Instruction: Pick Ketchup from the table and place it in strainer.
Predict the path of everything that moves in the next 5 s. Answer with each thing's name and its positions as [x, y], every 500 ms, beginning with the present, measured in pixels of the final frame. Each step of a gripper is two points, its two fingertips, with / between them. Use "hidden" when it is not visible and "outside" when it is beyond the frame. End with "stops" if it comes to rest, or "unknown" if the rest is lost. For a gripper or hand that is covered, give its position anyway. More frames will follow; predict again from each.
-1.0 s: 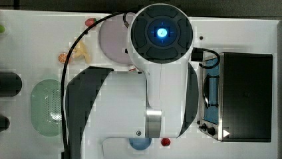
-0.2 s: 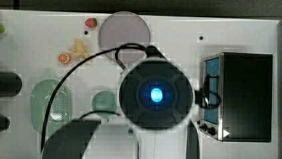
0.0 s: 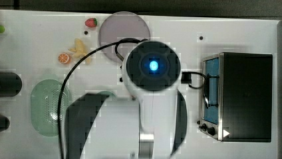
red ketchup bottle: hidden hidden hidden [136, 87] [137, 87] [138, 85] [139, 87] [132, 88] [114, 90] [88, 94] [59, 99]
gripper: [154, 94]/[133, 75] [153, 91]/[130, 86] [150, 88]/[129, 91] [147, 94]/[127, 97] [148, 94]/[129, 97] [144, 96]/[131, 98] [143, 98]/[131, 100] [147, 98]/[131, 101] [125, 93]/[108, 96] [87, 109]/[71, 111] [51, 113]/[35, 114]

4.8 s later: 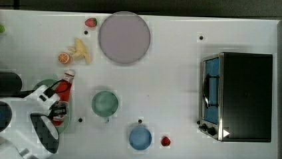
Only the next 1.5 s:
red ketchup bottle: [63, 98] [52, 99] [56, 102] [59, 103]
gripper: [62, 111]/[46, 112] [46, 117]/[30, 116] [56, 116]/[35, 115] [57, 106]/[35, 104]

